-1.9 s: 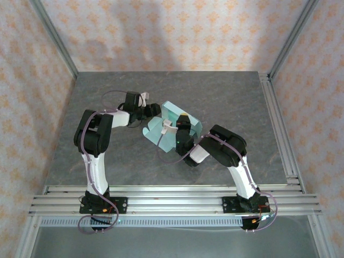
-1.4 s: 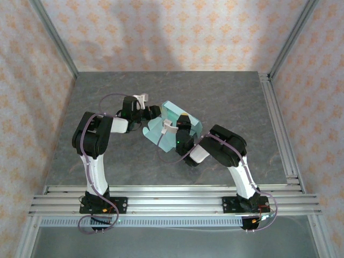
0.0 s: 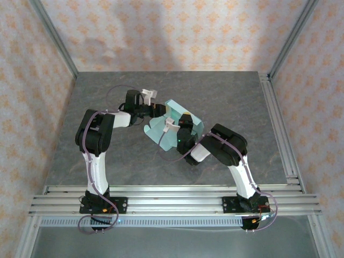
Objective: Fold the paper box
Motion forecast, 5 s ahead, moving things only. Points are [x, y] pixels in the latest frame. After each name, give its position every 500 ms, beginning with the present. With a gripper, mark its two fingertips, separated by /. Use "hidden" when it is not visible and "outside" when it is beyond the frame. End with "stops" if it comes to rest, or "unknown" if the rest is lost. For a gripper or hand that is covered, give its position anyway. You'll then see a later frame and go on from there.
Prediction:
robot's left gripper: [163, 108]/[168, 109] [165, 111]/[169, 112] [165, 112]/[169, 112] [166, 112]/[169, 112] [168, 112]/[169, 113] [168, 114]/[170, 114] [166, 112]/[171, 114] [170, 112]/[173, 113] [170, 113]/[172, 114] stops
robot's right gripper: [187, 113]/[187, 113] [186, 113]/[187, 113] [186, 114]/[186, 114] [186, 114]/[186, 114] [187, 115]/[187, 115] [188, 118]/[188, 117] [188, 117]/[188, 117] [188, 118]/[189, 118] [188, 118]/[188, 118] [187, 117]/[187, 117] [175, 123]/[182, 114]

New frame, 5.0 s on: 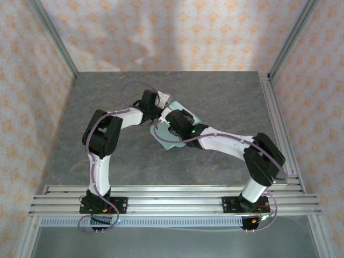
mint green paper box: [176, 126] [179, 125] [181, 127] [182, 129] [181, 130] [178, 130] [176, 129] [181, 129] [186, 128] [187, 126] [185, 123]
robot's left gripper: [172, 113]/[172, 113] [173, 114]/[173, 114] [171, 112]/[171, 112] [171, 115]/[171, 115] [170, 116]/[170, 116] [170, 115]/[171, 116] [170, 116]/[172, 117] [173, 117]/[173, 117] [178, 116]/[178, 116] [180, 111]/[180, 111] [180, 108]/[182, 108]
robot's right gripper: [175, 123]/[182, 114] [174, 116]/[187, 106] [189, 86]/[204, 86] [178, 102]/[190, 103] [176, 107]/[186, 109] [176, 108]/[184, 110] [175, 109]/[183, 112] [177, 109]/[186, 112] [194, 99]/[202, 104] [184, 103]/[190, 107] [184, 101]/[189, 105]

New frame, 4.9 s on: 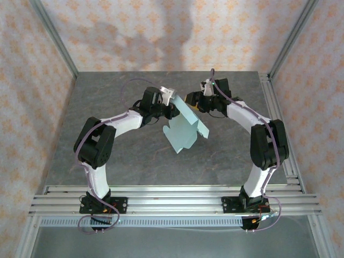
mint green paper box: [184, 124] [189, 122] [189, 120] [189, 118] [190, 111] [190, 100] [191, 97] [190, 98] [191, 99] [191, 102] [191, 104]
robot's left gripper: [181, 108]/[182, 109] [182, 107]/[182, 107] [181, 107]/[182, 107] [179, 108]/[179, 108] [176, 104]/[176, 104] [177, 97]/[178, 97] [180, 99]/[181, 99] [181, 100]/[181, 100] [180, 102]/[181, 101] [179, 104]/[180, 104] [179, 105]/[180, 105]
robot's right gripper: [184, 102]/[190, 105] [184, 100]/[189, 104] [183, 101]/[188, 104] [186, 99]/[193, 105] [209, 89]/[216, 96] [220, 99]/[226, 106] [217, 93]/[220, 100] [206, 88]/[208, 94] [202, 87]/[204, 92] [203, 93]/[203, 94] [203, 95]/[204, 96]

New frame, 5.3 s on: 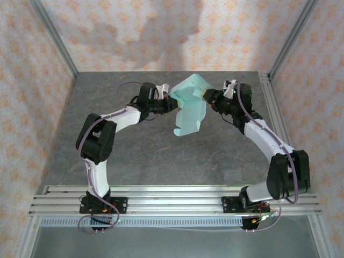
mint green paper box: [191, 104] [185, 102] [183, 103] [181, 103] [180, 105] [180, 105] [180, 105] [181, 106] [183, 108] [186, 109] [187, 110]
robot's left gripper: [179, 105]/[179, 104] [171, 102]/[171, 102] [166, 101]/[167, 101] [164, 100]/[165, 100] [163, 102]/[163, 102] [162, 101]/[163, 101] [162, 102]/[163, 102] [163, 102]/[164, 102] [172, 105]/[172, 105] stops
robot's right gripper: [202, 94]/[205, 97] [211, 86]/[218, 91] [181, 79]/[191, 81] [180, 82]/[187, 83] [181, 79]/[190, 80] [178, 84]/[183, 85] [178, 83]/[183, 84] [180, 82]/[191, 84] [210, 75]/[217, 77] [196, 94]/[200, 94] [195, 98]/[199, 97]

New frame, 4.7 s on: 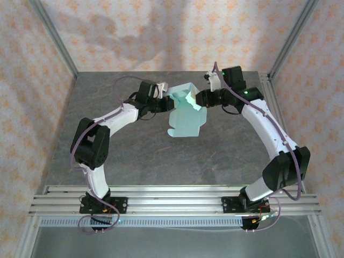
mint green paper box: [187, 110] [187, 109] [189, 108] [190, 108] [189, 108] [189, 108] [190, 108] [190, 108] [189, 107] [185, 109] [170, 120]
robot's left gripper: [174, 104]/[174, 104] [174, 105]/[175, 105] [174, 106]/[175, 106] [174, 106]/[175, 106] [174, 106]/[175, 106] [174, 106]/[174, 106] [174, 108]/[174, 107] [174, 107]/[174, 107] [173, 106]/[173, 106] [171, 108]/[171, 108] [156, 109]/[156, 109]
robot's right gripper: [196, 99]/[200, 98] [193, 99]/[199, 97] [195, 93]/[202, 91] [197, 92]/[205, 88] [193, 92]/[199, 88] [195, 87]/[197, 85] [195, 84]/[195, 84] [195, 83]/[195, 83] [183, 93]/[197, 85] [197, 80]/[218, 77] [200, 86]/[219, 85]

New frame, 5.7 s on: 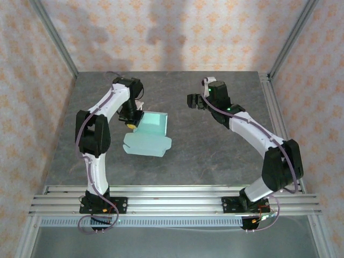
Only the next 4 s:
mint green paper box: [148, 135] [144, 136] [140, 138] [141, 137] [142, 137] [152, 132] [164, 125] [169, 123] [179, 123]
robot's left gripper: [134, 128]/[135, 128] [133, 131]/[136, 132] [132, 126]/[140, 129] [120, 123]/[134, 124] [100, 125]/[116, 120] [101, 122]/[117, 116] [106, 119]/[123, 114] [119, 129]/[136, 121] [140, 124]/[151, 118]
robot's right gripper: [191, 97]/[208, 95] [189, 99]/[205, 96] [185, 101]/[201, 97] [169, 103]/[185, 97] [147, 118]/[162, 110] [161, 120]/[175, 115] [179, 122]/[192, 125] [185, 122]/[197, 127] [187, 122]/[199, 128]

